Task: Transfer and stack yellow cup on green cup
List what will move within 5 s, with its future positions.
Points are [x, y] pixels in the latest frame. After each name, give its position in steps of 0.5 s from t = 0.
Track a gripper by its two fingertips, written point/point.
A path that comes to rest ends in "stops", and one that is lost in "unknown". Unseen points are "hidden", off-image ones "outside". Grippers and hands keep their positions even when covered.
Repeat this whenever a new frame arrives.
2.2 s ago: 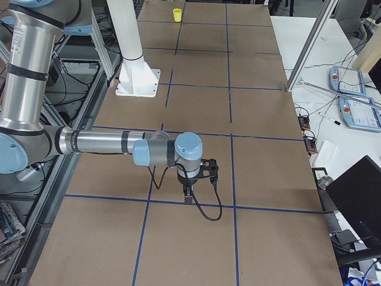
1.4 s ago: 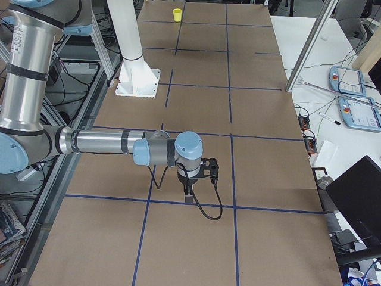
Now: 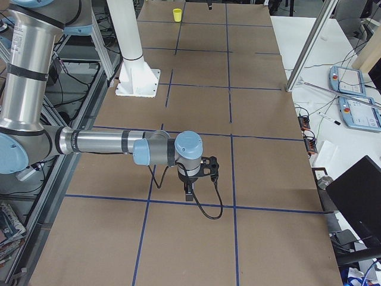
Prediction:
robot's left gripper: [210, 0]/[212, 7] [201, 12]/[206, 19] [189, 16]/[197, 22] [182, 14]/[192, 15] [177, 16]/[186, 17] [176, 16]/[185, 18] [176, 14]/[185, 15] [176, 13]/[185, 15] [176, 13]/[185, 14] [178, 11]/[185, 13] [179, 6]/[185, 7]

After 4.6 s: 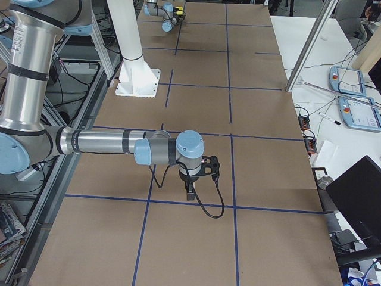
yellow cup: [179, 14] [181, 8] [183, 4] hidden hidden hidden hidden hidden [246, 28] [243, 39] [239, 51]
robot's left gripper: [178, 11]/[185, 12] [179, 5]/[185, 6] [186, 1]/[192, 4] outside outside outside [240, 5]/[239, 8] [253, 9]/[251, 12] [250, 29]/[250, 34] [248, 40]/[248, 46] [245, 53]/[246, 60]
robot's right gripper: [189, 176]/[190, 196] [189, 176]/[190, 196] [189, 176]/[190, 196] [188, 177]/[189, 197] [188, 177]/[189, 197] [188, 177]/[189, 197] [188, 177]/[189, 197] [191, 174]/[193, 194] [204, 162]/[206, 181] [222, 131]/[223, 149] [233, 89]/[233, 103]

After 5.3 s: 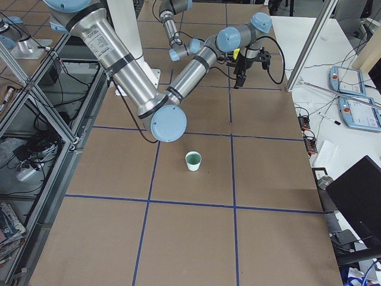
robot's right gripper: [235, 74]/[236, 88] [240, 55]/[242, 66] [238, 49]/[239, 59] [237, 53]/[238, 62] [240, 55]/[240, 63] [237, 54]/[237, 61] [237, 58]/[237, 64] [237, 59]/[237, 64] [235, 61]/[236, 65] stops

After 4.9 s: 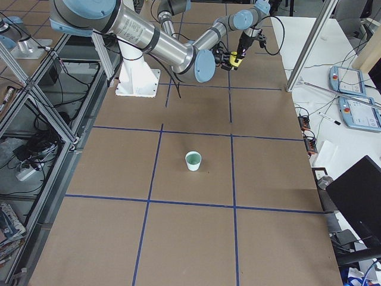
yellow cup: [236, 60] [243, 52] [250, 44] [254, 43] [246, 67] [225, 97] [204, 128] [194, 145] [194, 150] [195, 153] [194, 154]
robot's left gripper: [238, 59]/[238, 67] [237, 58]/[237, 68] [237, 59]/[237, 68] [241, 54]/[240, 64] [251, 41]/[249, 50] [243, 32]/[241, 40] [233, 26]/[233, 33] [231, 26]/[231, 33] stops
robot's right gripper: [235, 62]/[235, 63] [238, 59]/[238, 59] [253, 36]/[253, 37] [255, 45]/[255, 45] [249, 69]/[249, 69] [233, 93]/[233, 94] [207, 131]/[207, 131] [194, 152]/[194, 152] [197, 155]/[197, 156] stops

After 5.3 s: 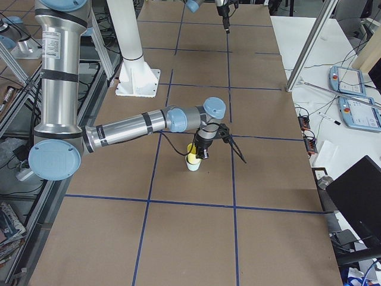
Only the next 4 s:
robot's left gripper: [230, 25]/[229, 32] [229, 26]/[228, 33] [227, 20]/[224, 26] [221, 1]/[217, 6] outside/[205, 1] outside stops
robot's right gripper: [197, 156]/[198, 157] [196, 152]/[200, 165] [192, 165]/[195, 184] [185, 173]/[187, 193] stops

